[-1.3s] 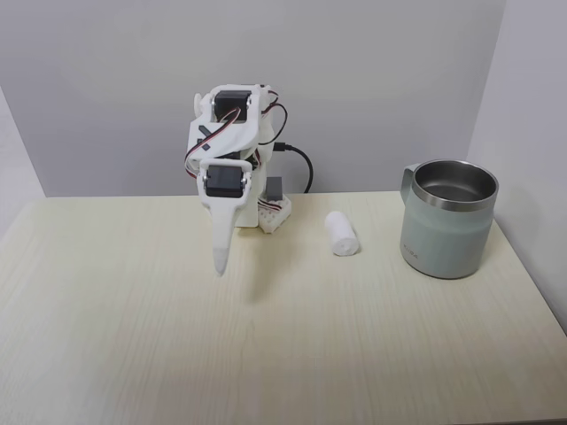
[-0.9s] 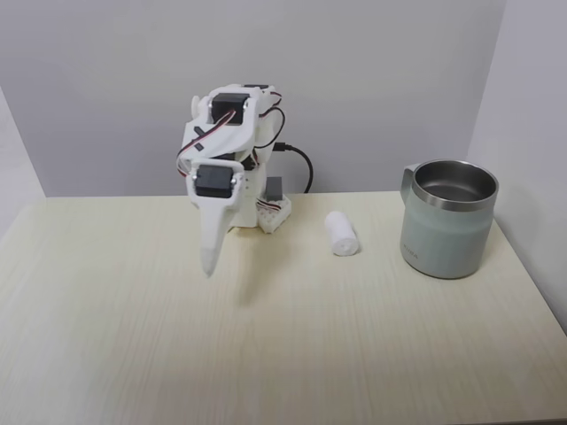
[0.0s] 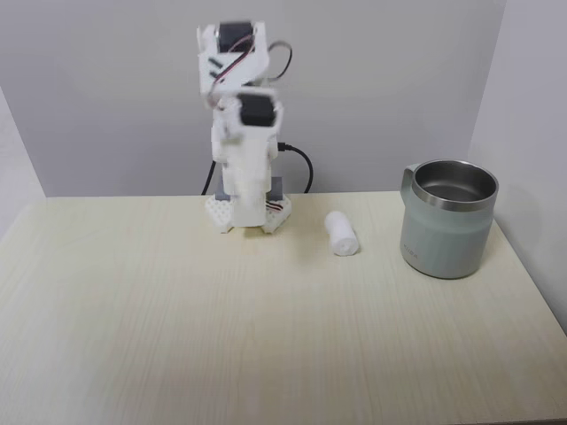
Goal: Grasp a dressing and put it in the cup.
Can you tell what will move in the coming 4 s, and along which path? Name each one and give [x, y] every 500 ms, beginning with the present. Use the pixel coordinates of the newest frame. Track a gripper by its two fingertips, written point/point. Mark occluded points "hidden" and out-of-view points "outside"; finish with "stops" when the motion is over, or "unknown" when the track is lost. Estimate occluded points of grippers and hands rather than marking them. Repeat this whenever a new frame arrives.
white gauze roll: [341, 234] [341, 234] [341, 234] [337, 234] [330, 236] [333, 212] [383, 144] [443, 154] [448, 183]
white robot gripper: [245, 202]/[255, 211] [300, 187]/[331, 184] [315, 213]/[353, 205] [319, 241]/[355, 228] [318, 243]/[341, 233] [320, 220]/[343, 211] [369, 156]/[395, 144] [430, 164]/[454, 152] [436, 175]/[467, 163]

